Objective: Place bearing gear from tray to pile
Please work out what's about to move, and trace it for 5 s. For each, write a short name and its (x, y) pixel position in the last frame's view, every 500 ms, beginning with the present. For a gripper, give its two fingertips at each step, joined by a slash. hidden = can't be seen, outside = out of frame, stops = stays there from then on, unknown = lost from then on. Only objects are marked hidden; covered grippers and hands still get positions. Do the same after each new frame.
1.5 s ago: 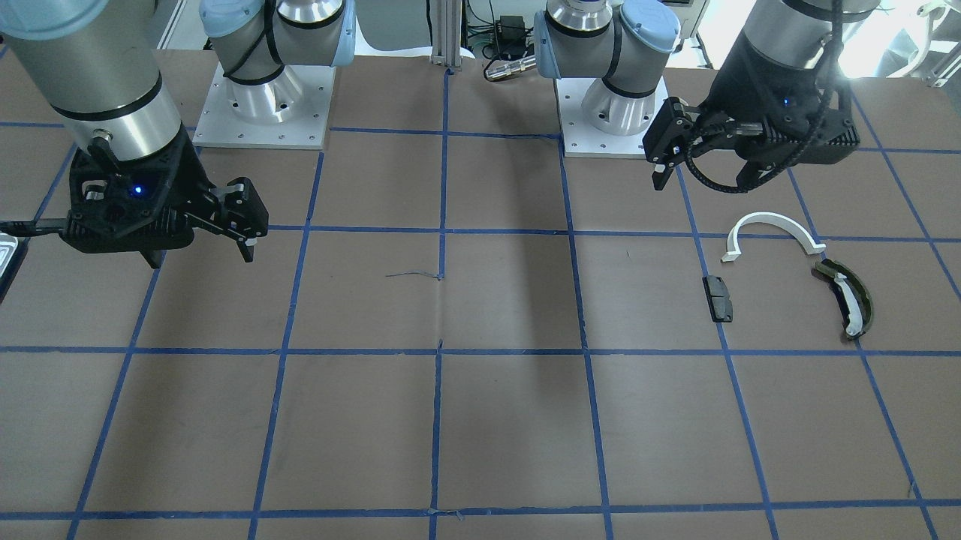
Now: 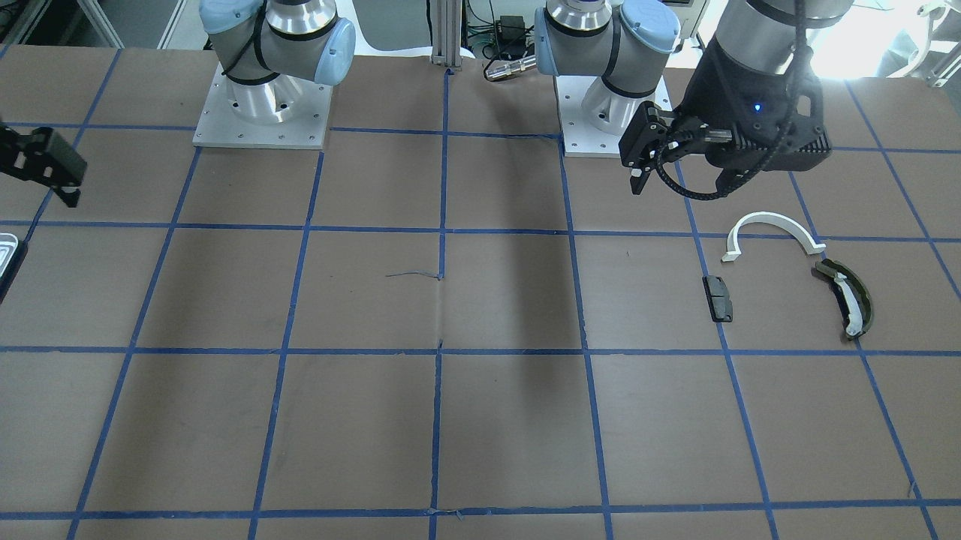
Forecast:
robot's left gripper: (716, 192)/(638, 190) (715, 191)/(638, 189) (716, 191)/(638, 189) (717, 191)/(639, 188) (717, 190)/(639, 188) (718, 190)/(640, 188) (721, 190)/(643, 188) (722, 190)/(643, 188) (723, 189)/(645, 187) (726, 190)/(648, 188) (740, 191)/(662, 189)
robot's right gripper: (72, 198)/outside outside outside outside outside outside outside outside (189, 317)/(165, 323) (346, 310)/(326, 312) (435, 317)/(417, 318)

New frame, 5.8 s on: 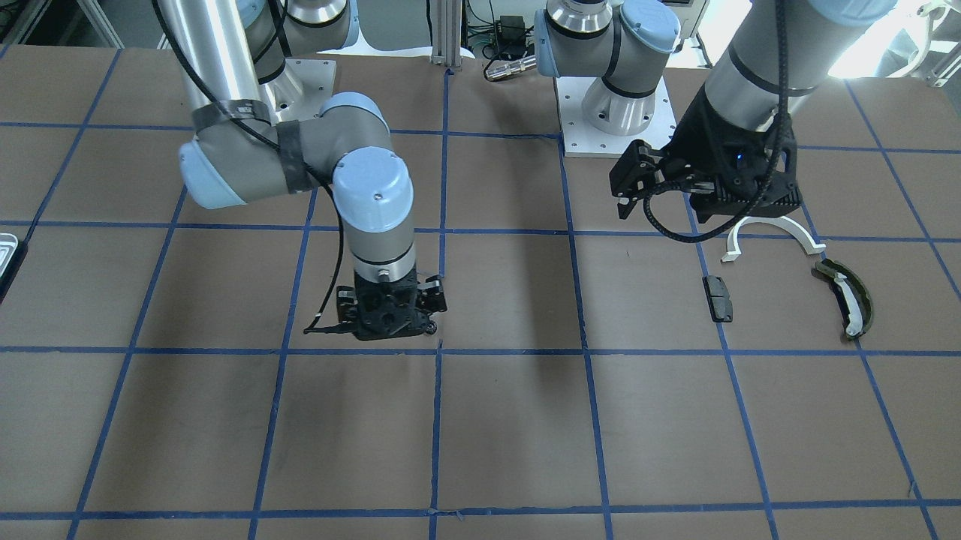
robot's left gripper: (695, 218)/(624, 214) (604, 273)/(537, 273) (495, 318)/(436, 324) (455, 334)/(402, 337) (449, 331)/(400, 333) (436, 334)/(413, 335) (441, 339)/(426, 340) (559, 354)/(544, 355) (720, 352)/(705, 351) (793, 319)/(780, 318) (786, 320)/(773, 318)
robot's right gripper: (422, 320)/(370, 326) (278, 324)/(210, 325) (147, 310)/(69, 308) (18, 273)/outside outside outside outside outside outside outside (172, 301)/(155, 306)

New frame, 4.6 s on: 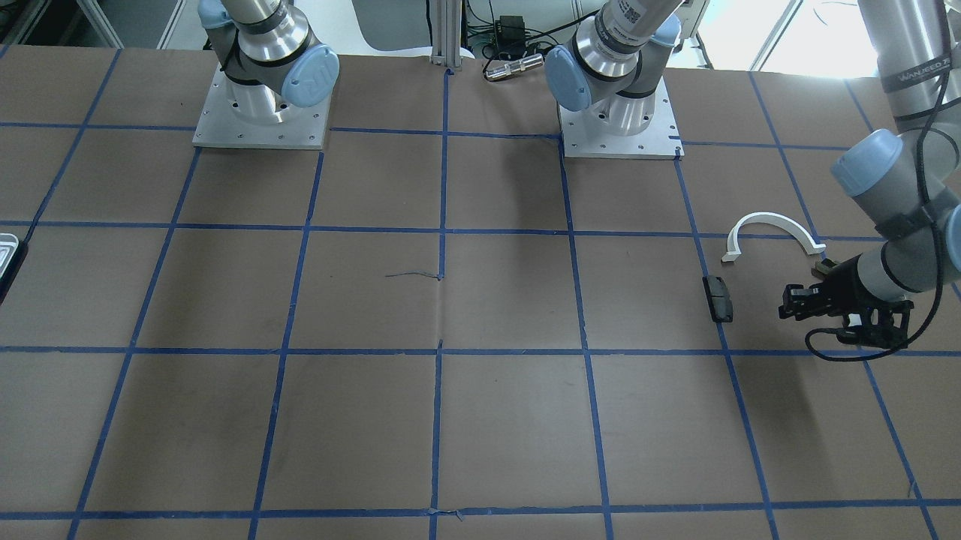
robot's left gripper: (792, 317)/(779, 316) (787, 321)/(774, 320) (813, 332)/(767, 327) (796, 370)/(743, 360) (682, 371)/(626, 368) (554, 345)/(498, 349) (497, 327)/(447, 327) (479, 325)/(442, 324) (464, 328)/(457, 328) (466, 334)/(459, 334) (525, 341)/(518, 341)
robot's right gripper: outside (209, 302)/(191, 306) (401, 306)/(386, 306) (458, 317)/(438, 317) (435, 307)/(377, 309) (346, 230)/(277, 228) (300, 200)/(225, 193) (293, 198)/(216, 191) stops

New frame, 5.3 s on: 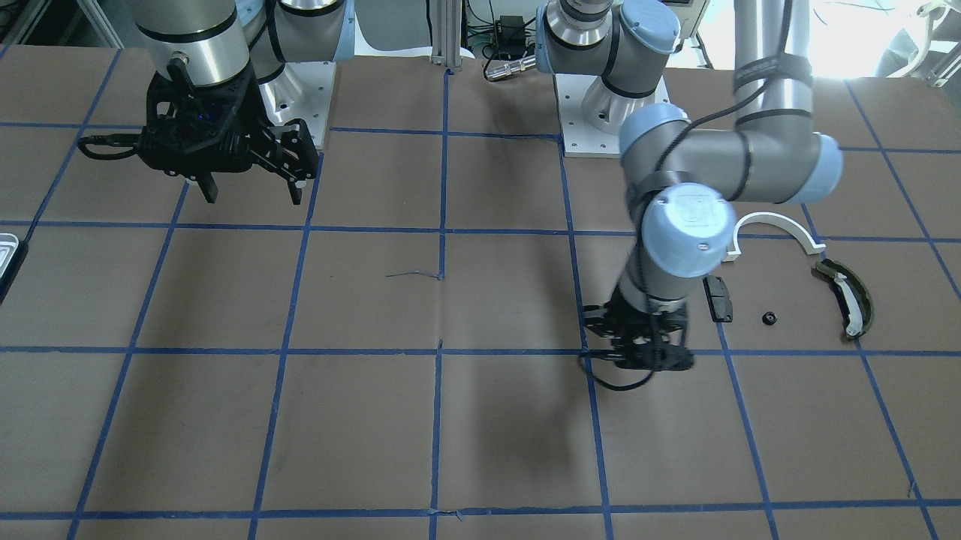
robot's left gripper: (614, 341)/(607, 340) (781, 320)/(774, 320) (822, 303)/(816, 302) (811, 313)/(805, 312) (804, 316)/(798, 315) (795, 320)/(788, 319) (807, 323)/(776, 318) (784, 316)/(739, 309) (740, 273)/(681, 266) (687, 207)/(611, 201) (695, 188)/(619, 186)
robot's right gripper: (296, 197)/(218, 195) (298, 198)/(221, 196) (316, 192)/(240, 194) (317, 189)/(242, 192) (317, 187)/(241, 190) (315, 187)/(239, 189) (316, 184)/(241, 186) (315, 179)/(239, 181) (313, 178)/(237, 180) stops

